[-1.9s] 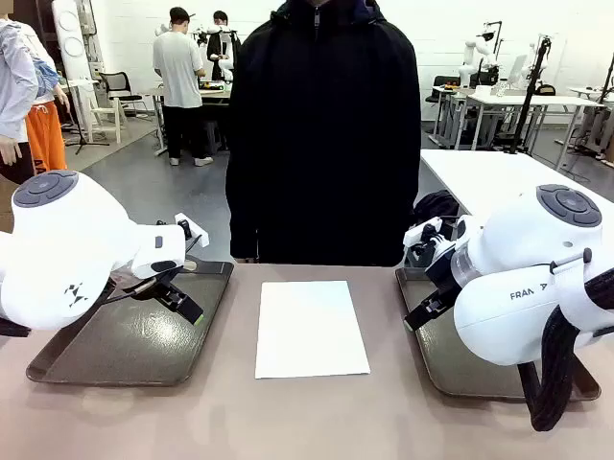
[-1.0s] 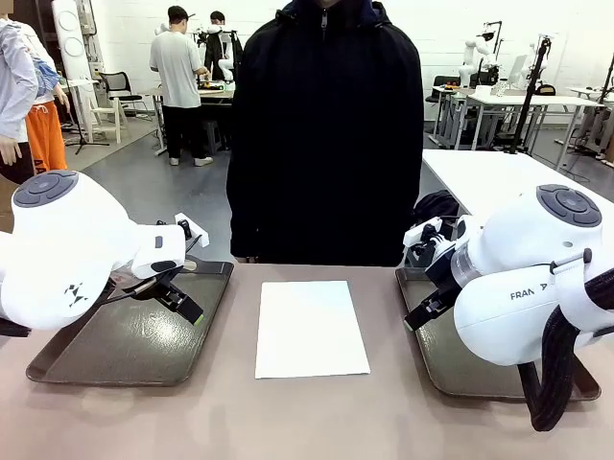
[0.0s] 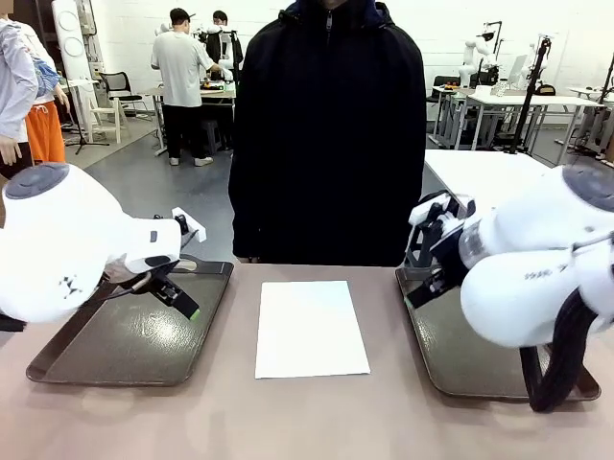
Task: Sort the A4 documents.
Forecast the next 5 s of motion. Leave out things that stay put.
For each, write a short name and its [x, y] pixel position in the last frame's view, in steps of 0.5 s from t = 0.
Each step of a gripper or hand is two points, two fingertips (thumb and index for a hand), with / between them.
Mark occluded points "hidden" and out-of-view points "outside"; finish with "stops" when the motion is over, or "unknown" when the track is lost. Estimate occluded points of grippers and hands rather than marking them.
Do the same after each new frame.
hand on the left: [256, 272]/[248, 282] [256, 271]/[248, 281] [256, 271]/[248, 281] [256, 271]/[248, 280] [256, 270]/[248, 280] [252, 235]/[249, 240] [269, 272]/[258, 274] [276, 287]/[261, 288] stops
hand on the right: outside outside outside outside outside [373, 237]/[377, 242] [353, 264]/[361, 275] [343, 280]/[354, 288] [339, 285]/[353, 288] [336, 286]/[354, 288] [334, 287]/[355, 288]
robot's left gripper: [196, 316]/[166, 293] [149, 277]/[122, 259] [96, 248]/[79, 227] [77, 237]/[64, 222] [83, 244]/[68, 231] stops
robot's right gripper: [442, 286]/[409, 306] [498, 238]/[469, 254] [553, 224]/[530, 238] [557, 223]/[537, 235] [544, 234]/[524, 247] stops

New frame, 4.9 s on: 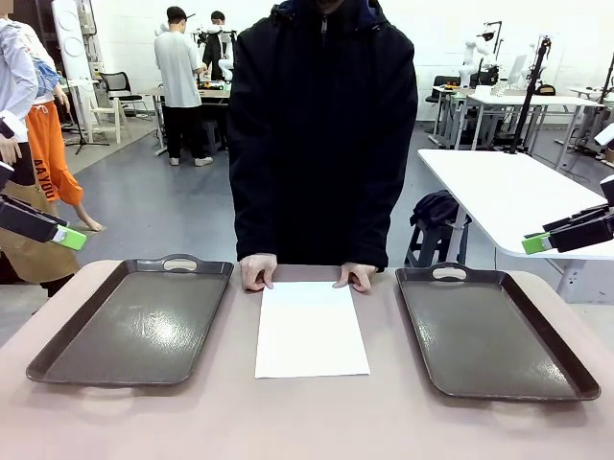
white A4 sheet: [309, 327] [309, 327] [315, 322] [310, 299] [305, 277] [301, 256] [302, 242] [298, 241] [294, 244] [299, 238] [305, 233]
hand on the left: [272, 287]/[261, 287] [273, 286]/[264, 288] [271, 279]/[265, 282] [269, 262]/[264, 267] [268, 246]/[263, 252] [268, 231]/[262, 238] [269, 224]/[263, 230] [267, 222]/[260, 228] [264, 222]/[256, 227] [268, 219]/[259, 224] [272, 215]/[262, 220]
hand on the right: [334, 287]/[355, 288] [334, 287]/[355, 288] [338, 285]/[355, 287] [340, 267]/[355, 271] [343, 250]/[354, 254] [345, 234]/[354, 239] [345, 226]/[352, 232] [394, 234]/[410, 244] [457, 247]/[482, 263] stops
robot's right gripper: [546, 234]/[526, 246] [546, 234]/[526, 246] [546, 234]/[526, 246] [546, 233]/[526, 246] [546, 233]/[526, 246] [546, 233]/[526, 246] [546, 233]/[526, 246] [546, 233]/[526, 246] [546, 233]/[526, 246] [546, 233]/[526, 246] [512, 235]/[489, 234]

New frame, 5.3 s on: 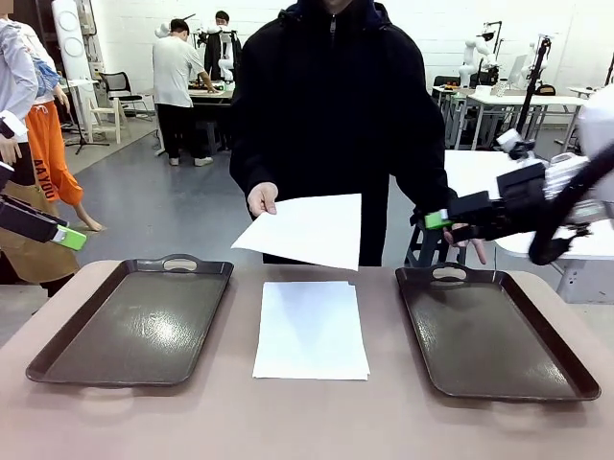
white A4 sheet: [308, 229] [309, 229] [310, 229] [312, 228] [313, 226] [314, 225] [313, 225] [313, 225] [312, 234] [312, 245] [317, 250]
hand on the left: [274, 213]/[264, 218] [275, 214]/[264, 219] [275, 215]/[265, 219] [277, 214]/[267, 219] [278, 211]/[267, 217] [278, 210]/[268, 216] [278, 210]/[267, 216] [277, 211]/[267, 216] [273, 214]/[264, 221] [269, 219]/[260, 229] [264, 235]/[256, 246]
robot's right gripper: [451, 239]/[428, 224] [399, 265]/[377, 239] [371, 259]/[356, 227] [357, 258]/[343, 226] [347, 249]/[338, 213] [347, 250]/[343, 213] [343, 241]/[340, 218] [338, 229]/[338, 226] stops

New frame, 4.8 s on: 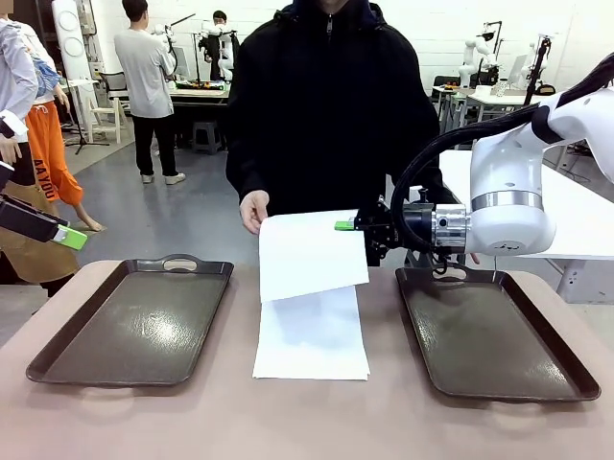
white A4 sheet: [312, 252] [324, 247] [361, 236] [420, 239] [446, 268] [442, 285] [455, 307] [467, 316] [475, 326] [482, 329] [484, 330]
hand on the left: [266, 221]/[257, 233] [262, 256]/[254, 266] [261, 270]/[253, 280] stops
robot's right gripper: [336, 228]/[336, 228] [336, 228]/[336, 228] [355, 223]/[355, 223] [434, 220]/[434, 220] [453, 247]/[453, 246] [451, 264]/[452, 264] [464, 289]/[464, 289] [481, 298]/[481, 298] [493, 308]/[493, 308] [502, 314]/[502, 314] [503, 315]/[502, 315]

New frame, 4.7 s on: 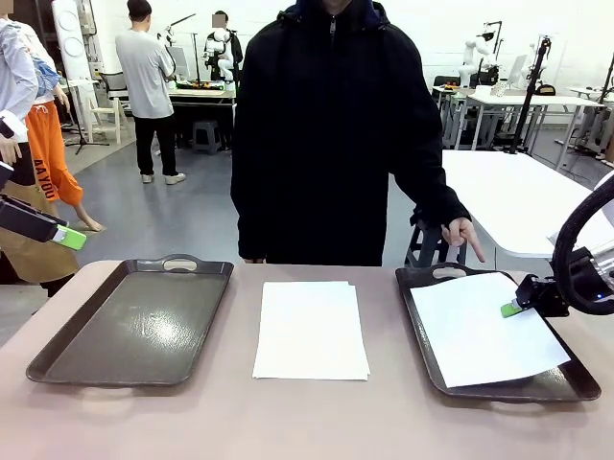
hand on the right: [457, 244]/[485, 262] [457, 244]/[485, 262] [457, 244]/[485, 262] [438, 242]/[462, 257] [407, 237]/[425, 249] [376, 233]/[388, 241] [378, 248]/[387, 256] [380, 262]/[387, 271] [380, 271]/[386, 280] stops
robot's right gripper: [504, 315]/[504, 314] [501, 317]/[501, 317] [510, 323]/[500, 315] [526, 328]/[504, 315] [541, 329]/[508, 317] [543, 318]/[507, 308] [545, 312]/[509, 302] [544, 312]/[509, 302] [544, 312]/[509, 302] [538, 266]/[507, 269] [499, 228]/[492, 228]

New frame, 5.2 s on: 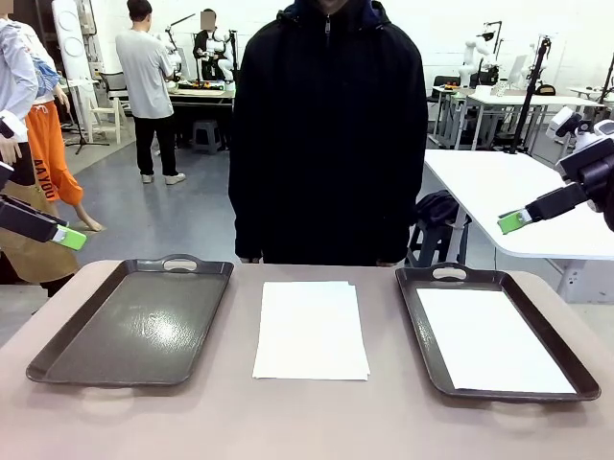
white A4 sheet: [310, 330] [310, 330] [310, 330] [310, 330] [310, 330] [309, 333] [308, 334] [305, 330] [301, 322] [298, 299] [307, 257]
hand on the left: [258, 271]/[250, 281] [258, 271]/[250, 281] [260, 268]/[251, 278] [275, 275]/[258, 284] [286, 283]/[262, 291] [285, 288]/[265, 293] [285, 289]/[264, 296] [284, 287]/[263, 295] [282, 282]/[264, 293] [280, 268]/[266, 283] [275, 241]/[261, 257]
hand on the right: [378, 271]/[385, 280] [378, 271]/[385, 280] [377, 270]/[384, 279] [361, 273]/[368, 284] [344, 274]/[353, 287] [340, 283]/[353, 292] [337, 294]/[356, 299] [340, 292]/[355, 299] [346, 284]/[350, 293] [349, 269]/[350, 279] [341, 243]/[355, 251]
robot's right gripper: [501, 229]/[500, 227] [491, 226]/[489, 231] [496, 231]/[492, 236] stops

